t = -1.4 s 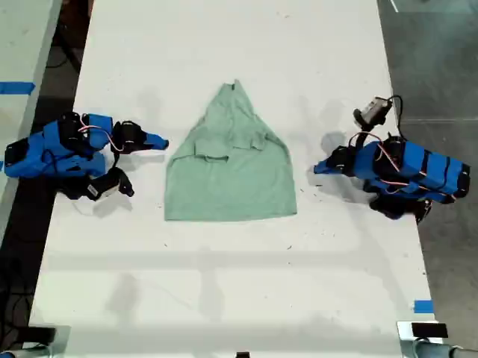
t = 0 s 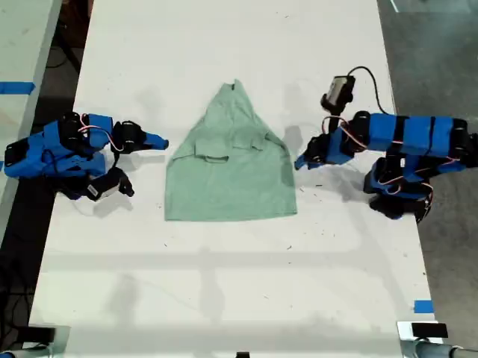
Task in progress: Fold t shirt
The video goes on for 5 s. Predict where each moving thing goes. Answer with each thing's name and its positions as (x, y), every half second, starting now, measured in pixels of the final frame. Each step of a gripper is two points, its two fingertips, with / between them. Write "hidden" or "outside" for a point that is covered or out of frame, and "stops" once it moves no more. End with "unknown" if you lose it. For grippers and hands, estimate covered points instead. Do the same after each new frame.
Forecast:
robot's right gripper: (307, 166)/(300, 165) (297, 177)/(283, 176) (296, 175)/(295, 175) (269, 169)/(267, 169) (246, 184)/(243, 184) (247, 179)/(229, 184) (294, 162)/(293, 162) (315, 176)/(314, 176) stops

